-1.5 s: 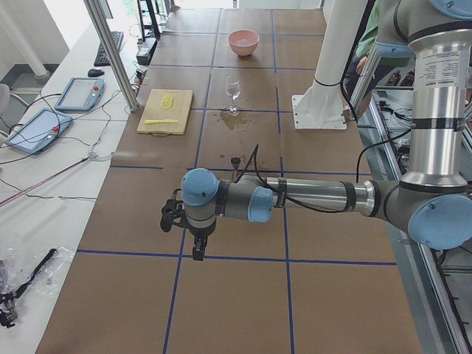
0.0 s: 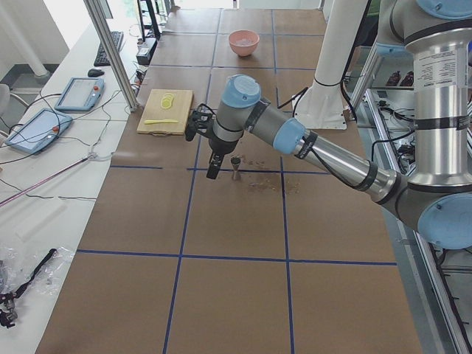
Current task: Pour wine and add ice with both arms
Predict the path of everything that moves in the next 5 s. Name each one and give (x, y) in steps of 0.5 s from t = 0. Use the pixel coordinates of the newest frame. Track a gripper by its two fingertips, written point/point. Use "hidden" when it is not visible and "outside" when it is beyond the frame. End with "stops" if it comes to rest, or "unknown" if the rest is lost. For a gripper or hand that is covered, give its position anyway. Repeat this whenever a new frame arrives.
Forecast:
robot's left gripper: (219, 175)/(225, 153) (241, 167)/(244, 146) (250, 159)/(251, 139) (256, 162)/(254, 143) (253, 167)/(251, 149) (249, 172)/(248, 155) (245, 175)/(244, 160) (241, 173)/(241, 158) (237, 172)/(236, 158) (234, 172)/(233, 158) (233, 173)/(232, 161)

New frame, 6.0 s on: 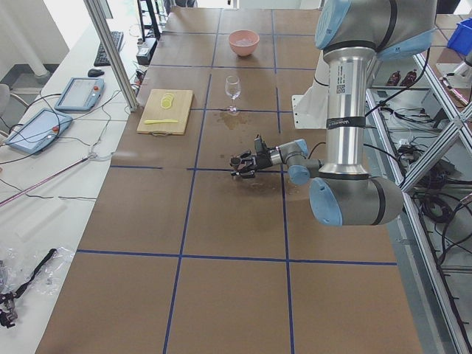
steel jigger: (236, 168) (234, 165) (230, 158) (223, 143) (216, 129) (214, 112) (215, 95) (219, 90) (223, 86) (226, 81) (227, 81)
robot's left gripper: (232, 175)/(231, 165) (230, 171)/(230, 168) (226, 164)/(226, 160) (218, 146)/(218, 142) (208, 128)/(208, 125) (207, 114)/(208, 111) (209, 99)/(210, 97) (213, 90)/(214, 88) (215, 88)/(217, 86) (221, 86)/(223, 84) (223, 87)/(225, 86)
robot's right gripper: (232, 9)/(232, 5) (232, 9)/(232, 5) (232, 9)/(232, 5) (232, 9)/(233, 5) (233, 9)/(233, 5) (231, 9)/(232, 5) (232, 13)/(233, 10) (232, 19)/(233, 15) (232, 22)/(234, 18) (232, 26)/(233, 21) (233, 32)/(235, 27)

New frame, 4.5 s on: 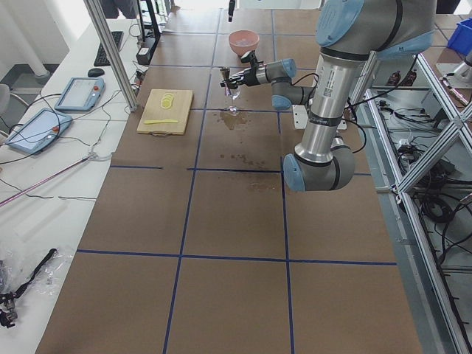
steel jigger: (226, 81) (227, 81) (227, 82) (227, 82) (227, 81) (228, 79) (228, 79) (229, 78) (229, 78) (230, 84) (230, 97)
robot's left gripper: (221, 86)/(223, 84) (223, 87)/(225, 86) (222, 86)/(224, 86) (221, 86)/(223, 86) (220, 85)/(222, 86) (221, 81)/(223, 84) (221, 78)/(223, 81) (223, 78)/(224, 82) (224, 78)/(225, 81) (224, 82)/(225, 85) (224, 97)/(225, 100)
robot's right gripper: (232, 26)/(233, 21) (233, 32)/(235, 27) (234, 35)/(236, 29) stops

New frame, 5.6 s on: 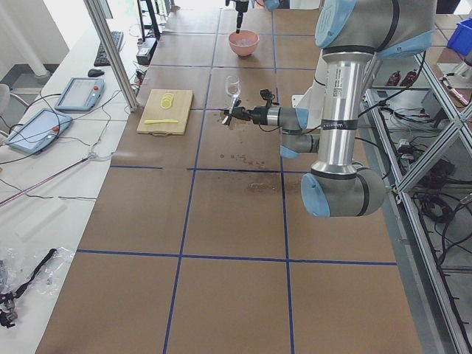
steel jigger: (231, 112) (231, 117) (232, 120) (232, 121) (232, 121) (232, 121) (232, 129) (232, 140) (233, 150) (233, 157) (232, 163)
robot's left gripper: (224, 112)/(226, 113) (225, 118)/(226, 118) (224, 121)/(226, 119) (225, 121)/(226, 120) (225, 121)/(226, 120) (225, 121)/(226, 120) (227, 123)/(229, 121) (229, 142)/(230, 139) (228, 154)/(229, 151) (228, 160)/(228, 156) (228, 167)/(228, 163)
robot's right gripper: (240, 37)/(241, 31) (242, 43)/(242, 37) (244, 46)/(244, 39) (245, 47)/(245, 40) (246, 48)/(246, 43) (246, 47)/(246, 45) (246, 42)/(246, 40) (245, 38)/(245, 36) (245, 33)/(245, 32) (244, 30)/(244, 29) (244, 28)/(244, 27)

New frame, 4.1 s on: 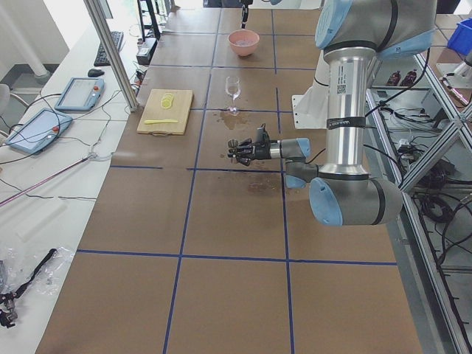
steel jigger: (233, 152) (233, 158) (232, 164) (233, 165) stops
robot's left gripper: (228, 155)/(229, 152) (228, 162)/(228, 158) (228, 168)/(228, 164) (228, 171)/(228, 168) (228, 170)/(228, 167) (228, 171)/(228, 166) (229, 173)/(230, 162) (234, 172)/(236, 158) (245, 172)/(247, 158) (261, 166)/(263, 153) (269, 152)/(272, 138)
robot's right gripper: (245, 32)/(245, 31) (244, 29)/(244, 28) (244, 28)/(244, 27) (243, 26)/(243, 25) (238, 25)/(238, 25) (235, 29)/(235, 29) (234, 34)/(234, 35) (234, 44)/(234, 44) (234, 46)/(234, 47) (232, 53)/(232, 53) (231, 66)/(231, 66)

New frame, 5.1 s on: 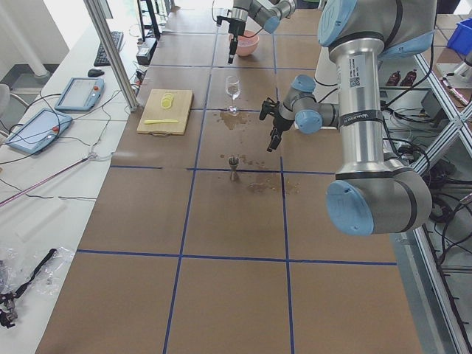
robot's left gripper: (268, 151)/(271, 137) (255, 147)/(260, 133) (246, 145)/(253, 130) (237, 146)/(245, 132) (214, 159)/(227, 146) (196, 184)/(209, 165) (192, 208)/(203, 185) (194, 232)/(202, 206) (201, 246)/(206, 219) (206, 253)/(211, 225) (210, 262)/(213, 233)
robot's right gripper: (231, 68)/(231, 68) (234, 77)/(234, 77) (237, 80)/(236, 79) (236, 75)/(236, 75) (231, 62)/(232, 62) (225, 51)/(225, 49) (222, 45)/(221, 41) (221, 35)/(219, 28) (221, 17)/(218, 11) (230, 11)/(227, 6) (232, 11)/(230, 5)

